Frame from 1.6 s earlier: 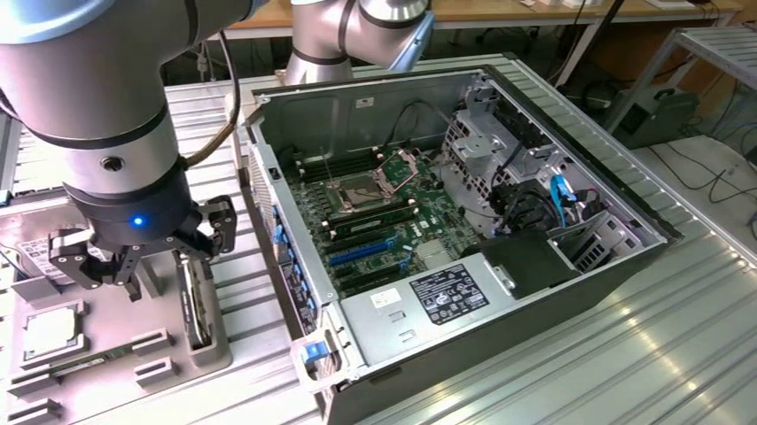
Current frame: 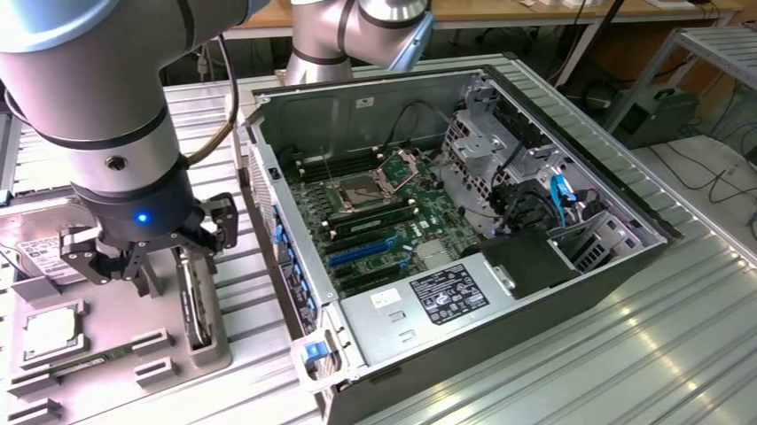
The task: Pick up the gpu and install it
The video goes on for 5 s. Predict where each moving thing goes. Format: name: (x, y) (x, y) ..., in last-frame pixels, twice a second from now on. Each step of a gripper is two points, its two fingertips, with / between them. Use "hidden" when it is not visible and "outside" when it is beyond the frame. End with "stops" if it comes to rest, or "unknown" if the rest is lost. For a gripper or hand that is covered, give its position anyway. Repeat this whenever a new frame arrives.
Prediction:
gripper: (210, 268)/(149, 287) (211, 271)/(151, 291) (211, 268)/(152, 288) (211, 270)/(153, 290) (212, 273)/(155, 293) (213, 277)/(157, 297) (214, 280)/(159, 300) (214, 280)/(159, 300) (214, 280)/(159, 300) (211, 282)/(163, 299) (205, 285)/(170, 297)

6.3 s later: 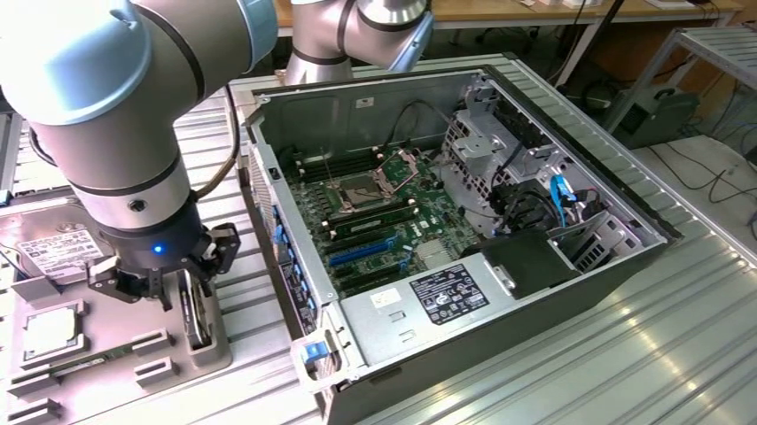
graphics card: (194, 301) (194, 301) (194, 301) (194, 301) (194, 301) (194, 301) (194, 301) (194, 301) (193, 300) (190, 296) (184, 285)
gripper: (206, 290)/(172, 302) (203, 292)/(176, 302) (204, 292)/(177, 301) (201, 293)/(181, 300) (199, 294)/(182, 300) (200, 294)/(182, 300) (199, 294)/(182, 300) (199, 294)/(182, 300) (199, 293)/(182, 299) (197, 287)/(179, 293) (193, 278)/(175, 284)

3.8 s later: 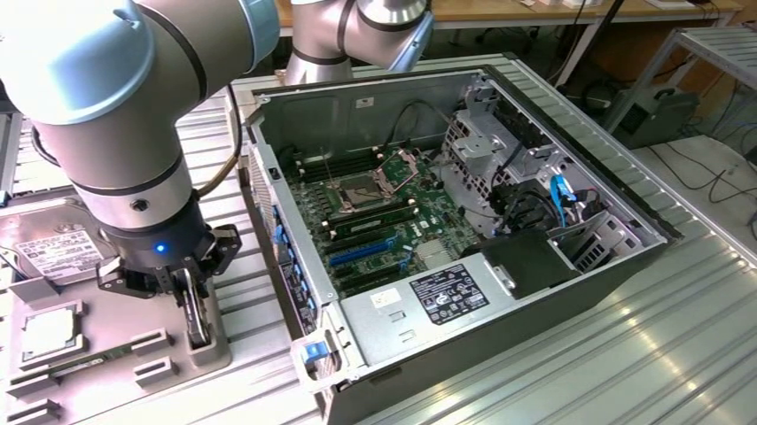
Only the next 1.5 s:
graphics card: (194, 301) (191, 298) (186, 290) (180, 279)
gripper: (199, 294)/(182, 300) (198, 290)/(180, 296) (194, 282)/(176, 288) (190, 271)/(171, 277)

